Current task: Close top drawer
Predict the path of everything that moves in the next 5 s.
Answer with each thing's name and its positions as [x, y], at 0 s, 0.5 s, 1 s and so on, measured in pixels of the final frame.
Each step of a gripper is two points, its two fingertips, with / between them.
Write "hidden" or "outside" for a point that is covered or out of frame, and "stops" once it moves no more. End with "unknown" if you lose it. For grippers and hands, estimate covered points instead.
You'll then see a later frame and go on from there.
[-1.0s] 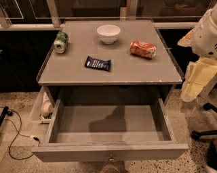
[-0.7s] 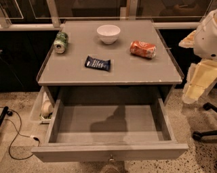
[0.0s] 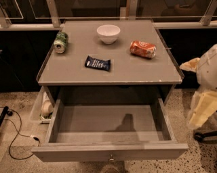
robot gripper with yellow fingers: [180, 67]/[192, 127] [178, 96]/[186, 136] [184, 127]/[184, 139] [179, 137]/[179, 147] [173, 147]/[174, 154] [167, 154]/[168, 159] [160, 153]/[161, 157] [153, 151]/[154, 156] [152, 151]/[152, 155] [151, 150]/[151, 158] [151, 147]/[152, 165]

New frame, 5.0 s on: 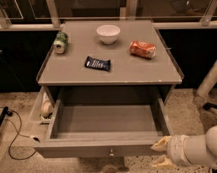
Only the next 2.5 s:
gray wooden top drawer: [110, 122] [110, 113] [109, 105] [109, 100] stops
robot gripper with yellow fingers: [151, 147]/[152, 165] [148, 131]/[148, 153] [146, 120]/[146, 133] [145, 114]/[145, 118] [145, 113]/[144, 118] [144, 113]/[144, 119]

